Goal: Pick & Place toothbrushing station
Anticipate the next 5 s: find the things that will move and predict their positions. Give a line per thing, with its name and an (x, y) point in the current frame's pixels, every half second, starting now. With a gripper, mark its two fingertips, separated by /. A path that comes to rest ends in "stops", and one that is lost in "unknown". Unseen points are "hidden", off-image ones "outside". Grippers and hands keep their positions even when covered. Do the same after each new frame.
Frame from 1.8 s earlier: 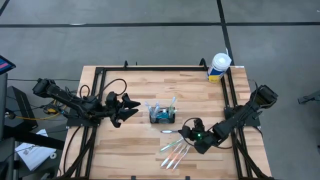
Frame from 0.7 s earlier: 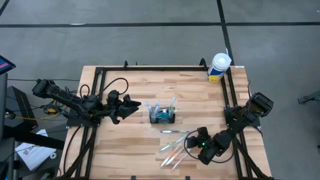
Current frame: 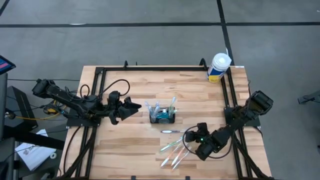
green and white toothbrush: (173, 143) (173, 143) (173, 143) (173, 143) (173, 143) (173, 143) (172, 144) (170, 137) (171, 125) (174, 111) (177, 98)
robot's right gripper: (186, 132)/(189, 132) (185, 138)/(189, 138) (191, 147)/(195, 146) (185, 136)/(189, 136) (187, 136)/(191, 136) (183, 135)/(187, 135) (182, 132)/(183, 132) (173, 132)/(173, 132) (183, 95)/(183, 95) (182, 88)/(182, 88) (180, 84)/(180, 84)

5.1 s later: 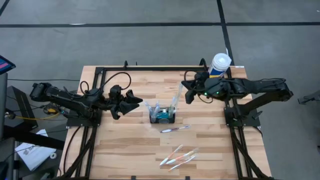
green and white toothbrush: (178, 95) (175, 98) (171, 100) (172, 98) (171, 100) (170, 100) (170, 104) (170, 109) stops
robot's right gripper: (182, 82)/(182, 82) (174, 88)/(174, 88) (169, 91)/(169, 91) (172, 87)/(172, 87) (171, 92)/(171, 92) (170, 87)/(170, 87) (172, 94)/(172, 94) (173, 105)/(173, 105) (172, 109)/(172, 109) (173, 102)/(175, 98) (181, 93)/(183, 86)

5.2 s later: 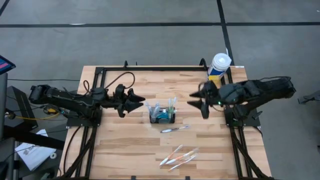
robot's left gripper: (145, 99)/(143, 104) (152, 100)/(152, 106) (152, 90)/(151, 96) (151, 83)/(151, 90) (147, 97)/(147, 102) (158, 94)/(157, 101) (161, 77)/(163, 84) (158, 77)/(160, 84) stops
robot's right gripper: (187, 102)/(189, 96) (189, 105)/(192, 100) (183, 98)/(187, 94) (180, 95)/(184, 93) (180, 90)/(185, 89) (199, 91)/(204, 89) (201, 123)/(204, 118) (190, 126)/(193, 122) (188, 120)/(191, 116) (191, 130)/(191, 124) (185, 127)/(185, 125)

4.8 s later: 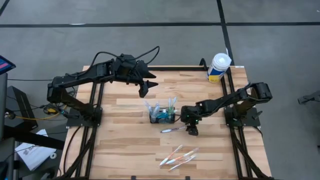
purple and white toothbrush: (175, 129) (176, 129) (181, 119) (180, 97) (171, 87) (158, 85) (150, 85) (149, 88) (147, 88) (146, 88) (148, 79)
robot's left gripper: (156, 78)/(158, 84) (156, 78)/(158, 84) (157, 77)/(159, 83) (160, 73)/(161, 79) (156, 74)/(157, 79) (151, 75)/(151, 80) (154, 83)/(154, 87) (156, 80)/(155, 84) (157, 80)/(156, 83) (157, 80)/(156, 83) (157, 81)/(157, 81)
robot's right gripper: (186, 130)/(186, 124) (185, 127)/(185, 127) (200, 123)/(200, 123) (203, 97)/(203, 97) (185, 83)/(185, 83) (171, 80)/(171, 80) (164, 77)/(164, 77) (161, 79)/(161, 79) (158, 78)/(158, 78) stops

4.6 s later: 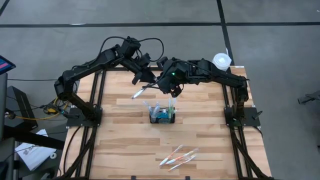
purple and white toothbrush: (146, 87) (149, 77) (152, 67) (154, 59) (145, 74) (144, 87) (147, 95) (149, 97) (152, 105) (153, 110) (153, 110)
robot's left gripper: (157, 80)/(156, 83) (157, 80)/(157, 81) (157, 77)/(157, 77) (158, 52)/(158, 52) (143, 67)/(143, 67) (141, 81)/(141, 81) (147, 88)/(147, 88) (149, 91)/(150, 91) (153, 99)/(153, 99) (155, 104)/(155, 104) (155, 105)/(155, 108)
robot's right gripper: (158, 78)/(158, 78) (158, 76)/(158, 76) (174, 66)/(175, 57) (201, 59)/(208, 50) (216, 54)/(223, 48) (212, 55)/(218, 50) (209, 55)/(215, 51) stops

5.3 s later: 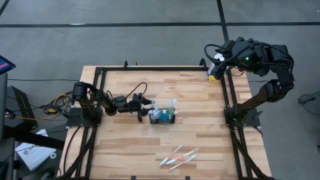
orange and white toothbrush: (182, 156) (182, 156) (182, 156) (182, 156) (182, 156) (182, 156) (181, 157) (183, 152) (191, 138) (184, 105) (178, 84)
robot's left gripper: (155, 103)/(155, 110) (152, 93)/(153, 99) (154, 88)/(153, 95) (145, 77)/(144, 85) (151, 95)/(148, 103) (156, 103)/(153, 110) (157, 101)/(155, 108) (157, 101)/(155, 108) (157, 100)/(155, 107) (159, 85)/(159, 93) (161, 72)/(162, 81)
robot's right gripper: (209, 58)/(215, 51) (209, 58)/(215, 50) (203, 68)/(208, 62) (192, 122)/(195, 115) (186, 139)/(188, 133) (193, 151)/(195, 144) (193, 157)/(194, 150) (192, 153)/(192, 151) (197, 144)/(197, 144) (187, 117)/(187, 117) (174, 89)/(174, 89)

